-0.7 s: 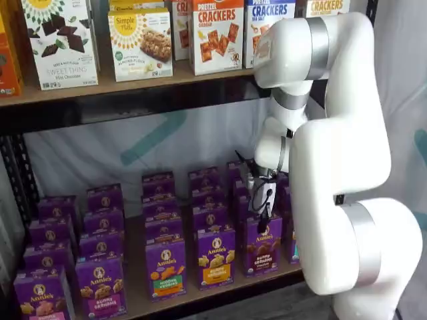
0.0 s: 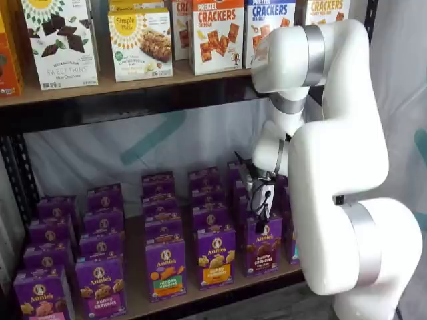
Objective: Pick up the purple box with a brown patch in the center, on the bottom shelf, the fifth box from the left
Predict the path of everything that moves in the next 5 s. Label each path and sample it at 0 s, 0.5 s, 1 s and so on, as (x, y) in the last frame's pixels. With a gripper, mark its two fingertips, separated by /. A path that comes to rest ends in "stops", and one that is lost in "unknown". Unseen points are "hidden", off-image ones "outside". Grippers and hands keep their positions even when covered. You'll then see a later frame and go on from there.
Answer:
purple chocolate Bunny Grahams box: (263, 247) (263, 247) (263, 247) (263, 247) (263, 247) (263, 247) (263, 247) (263, 246) (264, 247) (266, 252) (268, 258)
white gripper with black fingers: (259, 233)/(262, 219) (261, 237)/(261, 221) (263, 240)/(259, 224) (262, 243)/(258, 226) (262, 243)/(258, 227) (260, 242)/(258, 230) (260, 241)/(258, 233) (260, 241)/(258, 232) (260, 240)/(258, 232) (262, 245)/(260, 236) (264, 250)/(262, 241)

